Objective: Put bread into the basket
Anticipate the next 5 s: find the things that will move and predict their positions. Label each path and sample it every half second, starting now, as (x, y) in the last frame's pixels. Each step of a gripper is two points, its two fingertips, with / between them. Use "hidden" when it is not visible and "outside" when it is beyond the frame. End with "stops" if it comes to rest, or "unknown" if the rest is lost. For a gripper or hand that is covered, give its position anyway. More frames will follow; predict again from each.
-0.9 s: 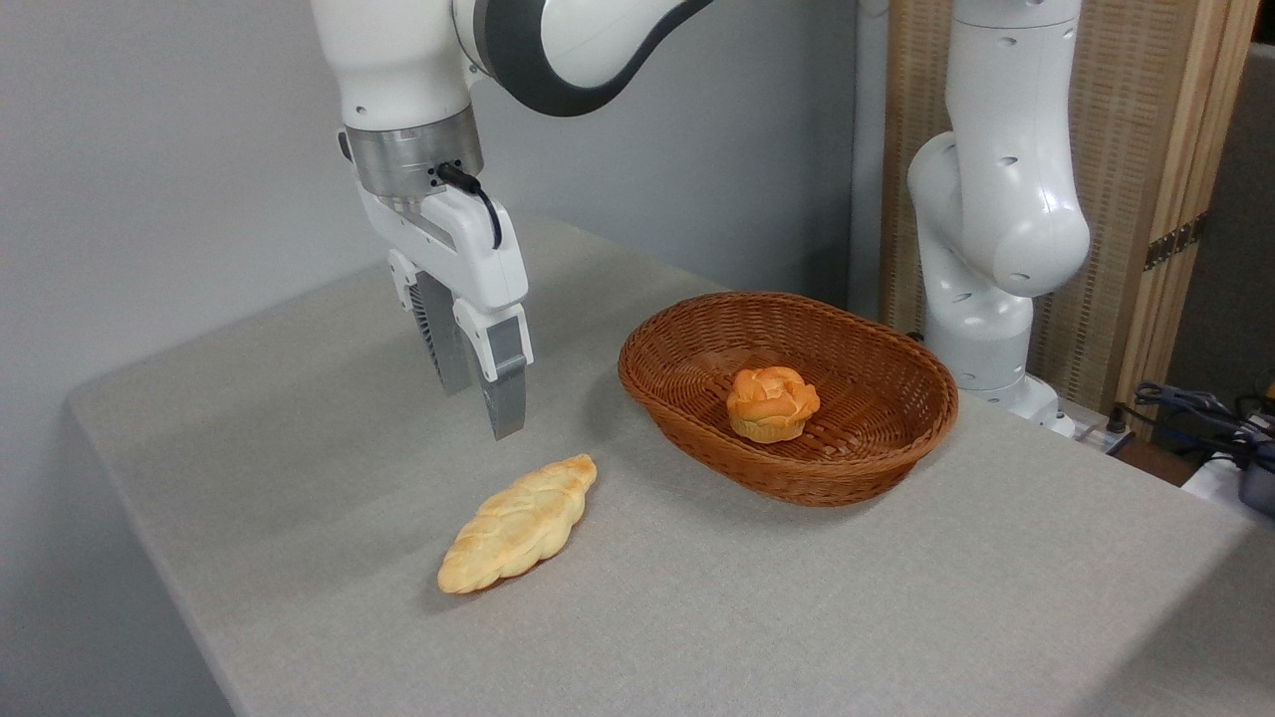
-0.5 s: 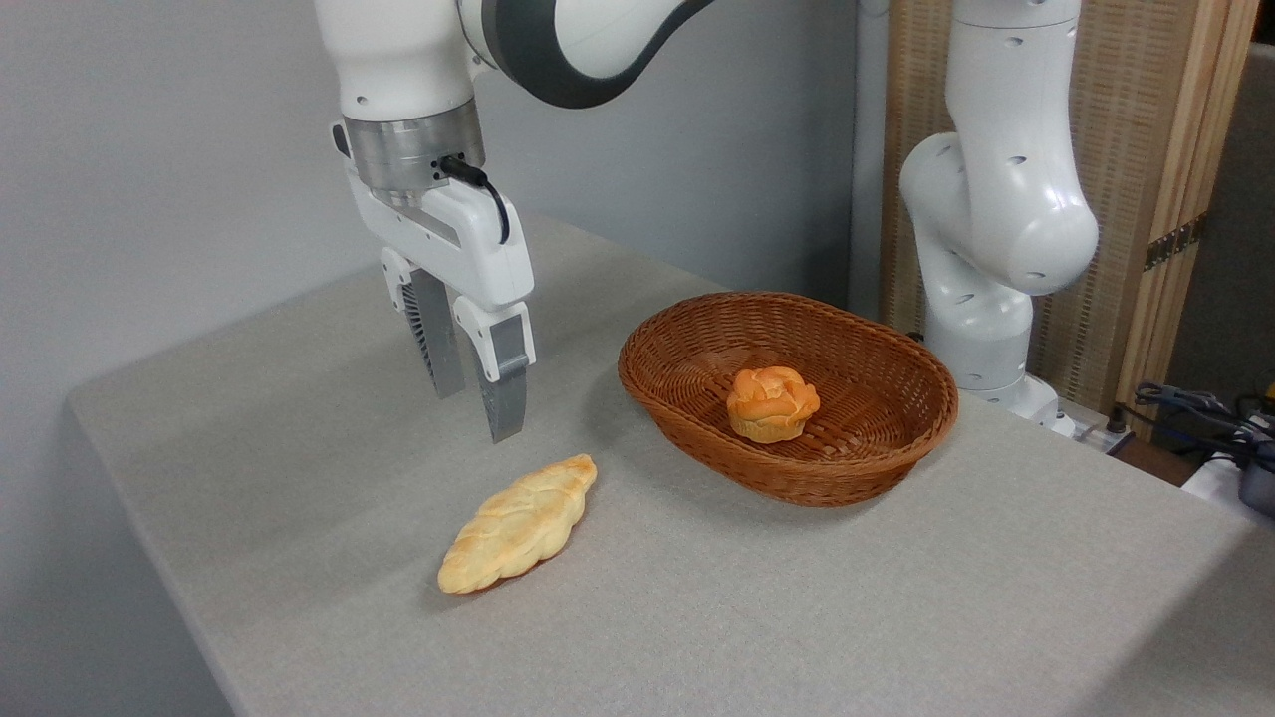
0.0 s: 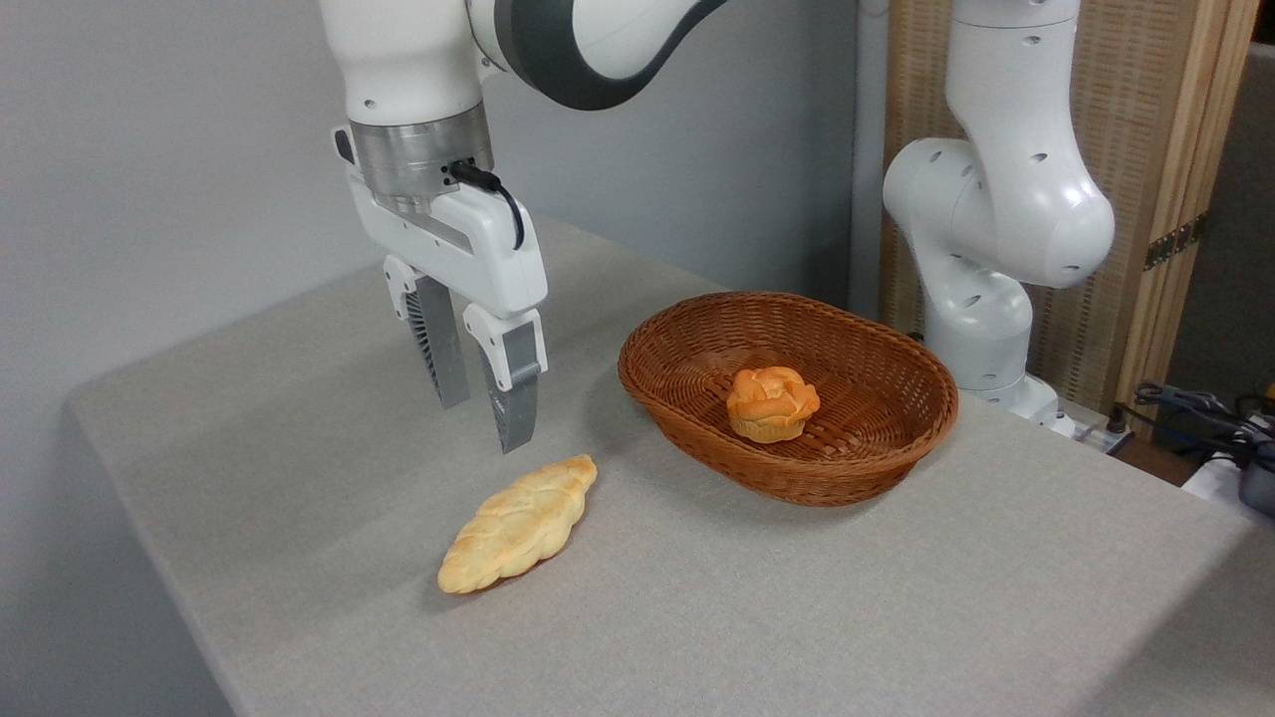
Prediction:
long pale yellow bread: (518, 524) (518, 524) (518, 524) (518, 524) (518, 524) (516, 524) (516, 513) (526, 456) (536, 400) (604, 365) (672, 329)
white gripper with grey fingers: (454, 404)/(514, 448) (460, 406)/(524, 450) (482, 433)/(545, 477) (489, 474)/(552, 521) (493, 505)/(551, 547) (497, 509)/(545, 544) (502, 500)/(541, 530) (510, 442)/(549, 469) (518, 384)/(556, 408) (588, 355)/(623, 374) (657, 326)/(690, 340)

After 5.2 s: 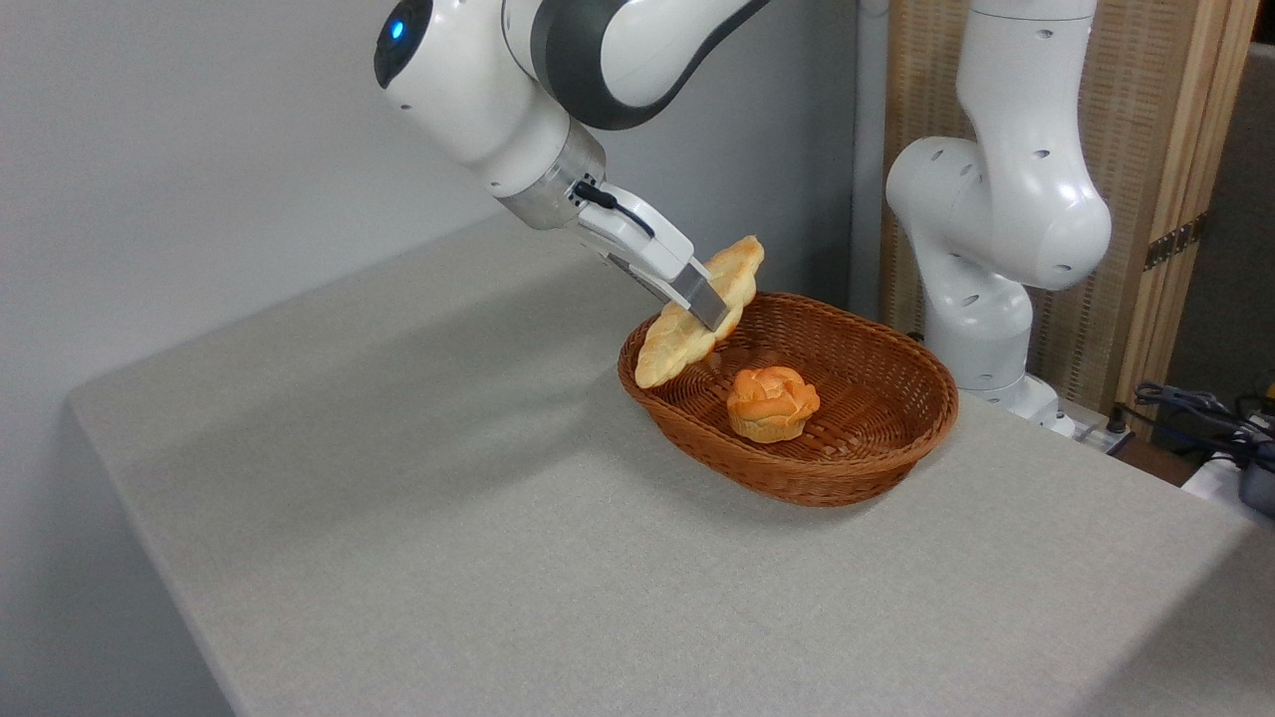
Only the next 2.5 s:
long pale yellow bread: (699, 315) (708, 338) (717, 361) stops
white gripper with grey fingers: (685, 315)/(717, 327) (661, 312)/(703, 334) (637, 309)/(689, 341) (522, 338)/(578, 381) (473, 363)/(537, 411) (468, 370)/(538, 418)

